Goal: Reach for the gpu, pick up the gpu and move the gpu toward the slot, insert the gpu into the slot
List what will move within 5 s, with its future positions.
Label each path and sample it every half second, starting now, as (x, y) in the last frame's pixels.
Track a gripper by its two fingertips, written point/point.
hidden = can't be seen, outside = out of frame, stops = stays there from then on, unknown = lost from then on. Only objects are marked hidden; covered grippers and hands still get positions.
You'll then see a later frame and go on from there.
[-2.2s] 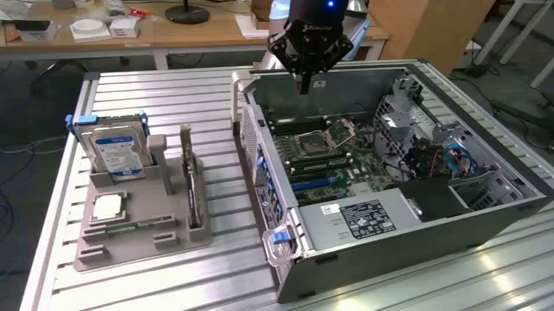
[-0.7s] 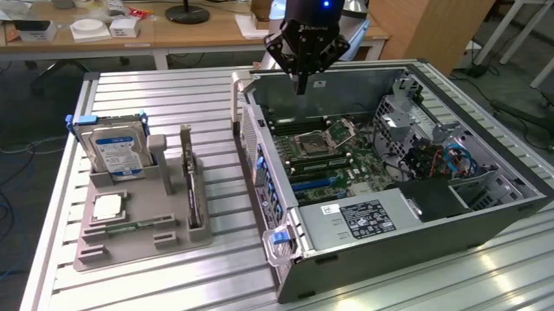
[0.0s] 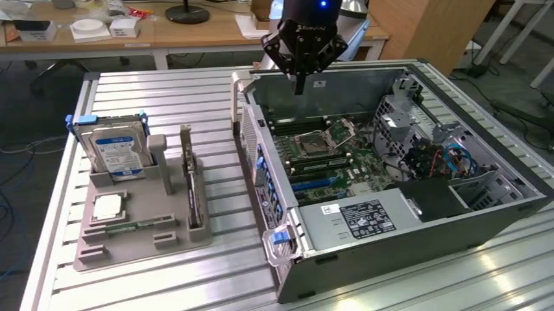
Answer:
gripper: (296, 94)/(296, 94) (295, 94)/(295, 94) (292, 94)/(292, 94) (290, 94)/(290, 94) (287, 95)/(287, 95) (285, 95)/(285, 95) (283, 95)/(282, 95) (280, 95)/(280, 95) (278, 95)/(278, 95) (276, 96)/(276, 96) (274, 96)/(274, 96)

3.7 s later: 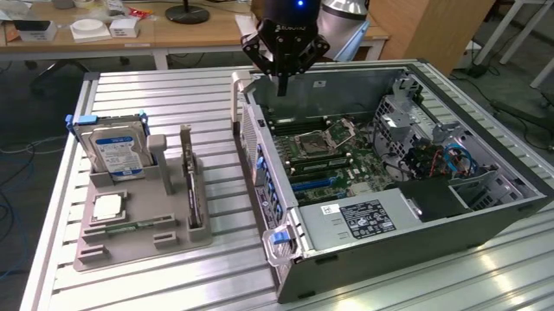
gripper: (280, 95)/(280, 95) (277, 96)/(277, 96) (275, 96)/(275, 96) (273, 96)/(273, 96) (271, 96)/(270, 96) (268, 96)/(268, 96) (266, 97)/(266, 97) (264, 97)/(263, 97) (261, 97)/(261, 97) (259, 97)/(259, 97) (256, 97)/(256, 98)

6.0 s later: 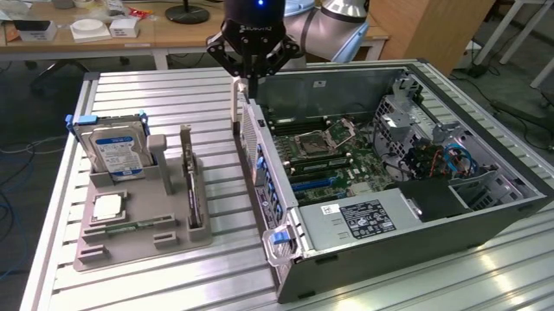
gripper: (251, 98)/(251, 98) (249, 98)/(249, 98) (246, 98)/(246, 98) (243, 99)/(243, 99) (240, 99)/(240, 99) (237, 99)/(237, 99) (234, 100)/(234, 100) (231, 100)/(231, 100) (228, 100)/(228, 100) (224, 101)/(224, 101) (221, 101)/(221, 101)

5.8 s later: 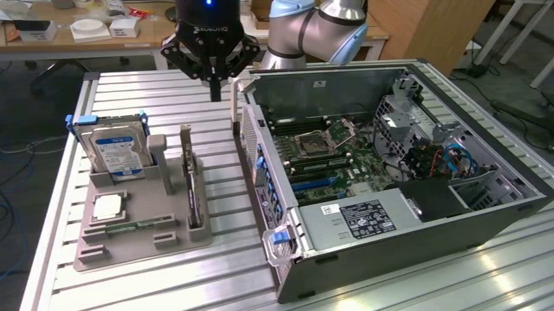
gripper: (216, 101)/(215, 101) (212, 102)/(212, 102) (209, 102)/(209, 102) (205, 102)/(205, 102) (201, 103)/(201, 103) (197, 103)/(197, 103) (193, 104)/(193, 104) (189, 104)/(189, 104) (185, 105)/(185, 105) (182, 105)/(182, 105) (178, 105)/(178, 105)

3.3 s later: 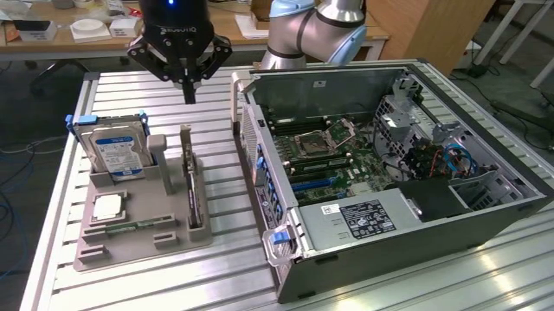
gripper: (191, 104)/(191, 104) (187, 104)/(187, 104) (183, 105)/(183, 105) (180, 105)/(180, 105) (177, 105)/(176, 105) (173, 106)/(173, 106) (172, 106)/(172, 106) (172, 106)/(171, 106) (172, 106)/(171, 106) (177, 106)/(166, 106) (183, 105)/(160, 106)

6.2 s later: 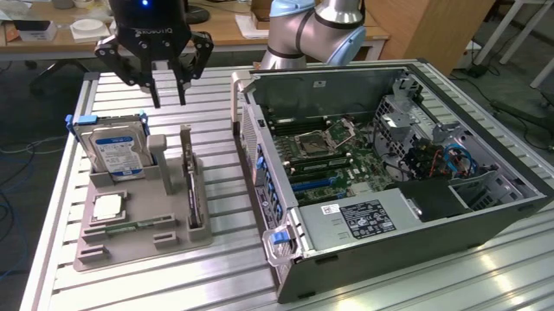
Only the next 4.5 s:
gripper: (182, 105)/(160, 108) (182, 107)/(160, 110) (183, 109)/(160, 112) (183, 113)/(161, 116) (183, 115)/(161, 118) (184, 117)/(162, 120) (184, 119)/(162, 122) (184, 121)/(163, 124) (185, 124)/(163, 127) (185, 127)/(163, 130)

